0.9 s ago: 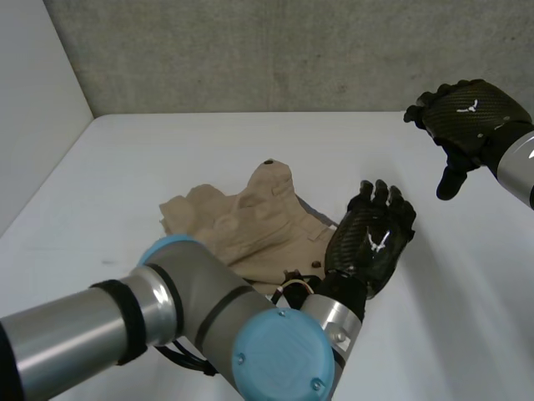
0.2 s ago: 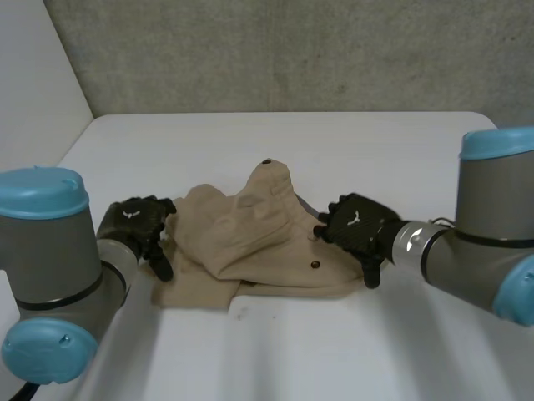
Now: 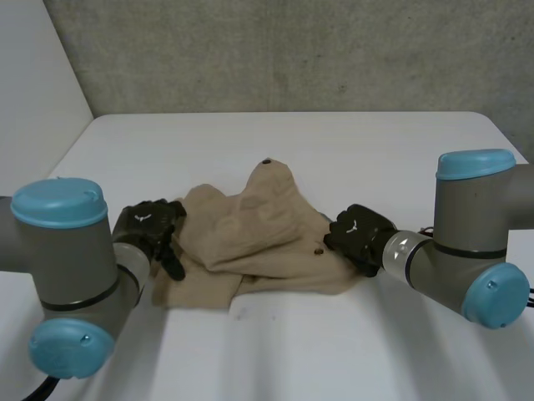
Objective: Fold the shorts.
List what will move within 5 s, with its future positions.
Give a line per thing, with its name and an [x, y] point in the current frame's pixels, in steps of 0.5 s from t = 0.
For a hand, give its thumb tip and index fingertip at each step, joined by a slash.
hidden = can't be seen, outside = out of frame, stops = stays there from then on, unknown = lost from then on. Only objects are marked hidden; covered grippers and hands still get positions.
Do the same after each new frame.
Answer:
tan shorts: [252, 248] [275, 260] [288, 259] [228, 170] [195, 148] [199, 186] [220, 178] [303, 205] [298, 209] [292, 213] [292, 217]
left robot hand: [179, 277]/[183, 213] [205, 256]/[213, 201] [206, 258]/[213, 221] [182, 119]/[189, 91] [182, 85]/[195, 56] [199, 140]/[216, 96] [177, 119]/[189, 64] [161, 166]/[170, 129] [182, 202]/[193, 169] [204, 238]/[215, 209] [208, 221]/[214, 192]
right robot hand: [360, 272]/[327, 244] [407, 334]/[340, 282] [332, 236]/[300, 178] [357, 107]/[336, 85] [349, 118]/[337, 92] [295, 236]/[293, 185] [292, 190]/[291, 165] [378, 154]/[353, 123] [367, 193]/[343, 166] [357, 231]/[332, 209] [370, 207]/[355, 158]

